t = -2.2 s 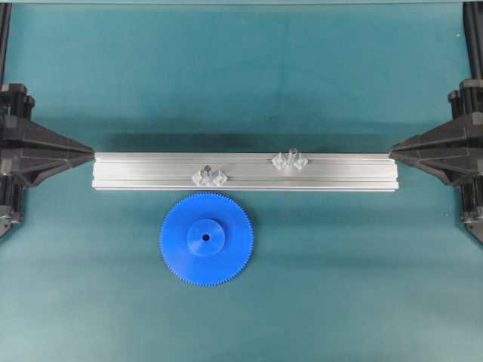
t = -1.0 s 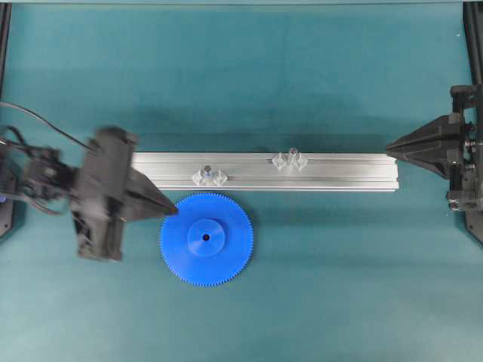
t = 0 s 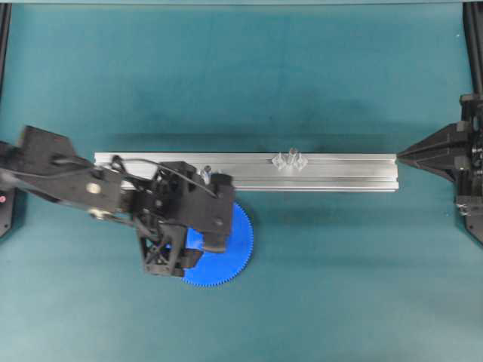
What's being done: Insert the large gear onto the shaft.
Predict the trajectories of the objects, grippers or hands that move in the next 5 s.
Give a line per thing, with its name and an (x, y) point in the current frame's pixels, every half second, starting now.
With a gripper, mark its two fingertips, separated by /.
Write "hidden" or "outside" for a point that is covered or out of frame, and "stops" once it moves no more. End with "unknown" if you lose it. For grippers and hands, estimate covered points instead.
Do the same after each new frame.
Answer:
large blue gear: (206, 239) (206, 239) (206, 239) (206, 239) (206, 239) (206, 239) (206, 239) (205, 240) (204, 242) (203, 243) (215, 244)
robot's left gripper: (210, 206)/(202, 257) (210, 206)/(205, 255) (214, 203)/(210, 252) (213, 207)/(210, 255) (215, 212)/(212, 260) (214, 218)/(212, 267) (208, 218)/(205, 267) (210, 220)/(208, 268) (209, 223)/(206, 264) (211, 222)/(207, 263) (222, 219)/(218, 263)

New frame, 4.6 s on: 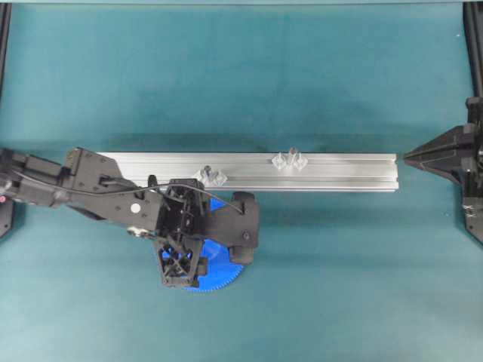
large blue gear: (202, 244) (217, 243) (239, 203) (264, 164) (290, 154) (291, 152) (293, 150) (294, 151) (297, 153) (295, 151) (293, 150)
robot's left gripper: (211, 222)/(207, 263) (223, 218)/(218, 262) (241, 169)/(236, 215) (270, 138)/(262, 183) (298, 131)/(289, 175) (305, 128)/(297, 170) (310, 126)/(302, 168) (322, 105)/(315, 149) (318, 124)/(310, 168) (309, 127)/(301, 169) (294, 130)/(288, 172)

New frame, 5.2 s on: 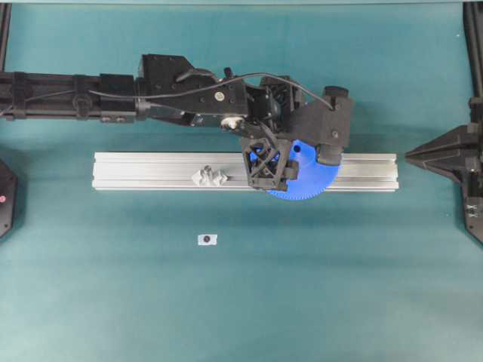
robot's left gripper: (291, 131)/(286, 172) (287, 133)/(281, 174) (289, 131)/(285, 173) (288, 137)/(283, 181) (287, 140)/(285, 184) (287, 131)/(285, 179) (283, 130)/(278, 179) (293, 125)/(286, 174) (304, 123)/(296, 172) (305, 119)/(297, 169) (302, 119)/(293, 168)

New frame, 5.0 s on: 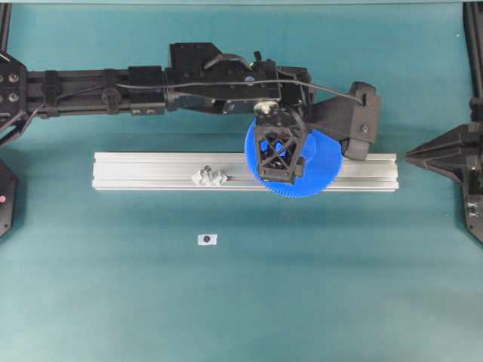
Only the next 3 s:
large blue gear: (294, 149) (292, 150) (293, 153) (292, 156) stops
robot's left gripper: (302, 119)/(293, 168) (296, 124)/(288, 172) (309, 118)/(300, 168) (307, 116)/(299, 166) (291, 116)/(284, 166) (259, 94)/(257, 145) (224, 99)/(225, 152)
robot's right gripper: (412, 158)/(412, 151) (412, 158)/(412, 151) (412, 158)/(412, 151) (412, 157)/(413, 151) (416, 157)/(416, 151) (420, 161)/(421, 154) (422, 160)/(422, 154)

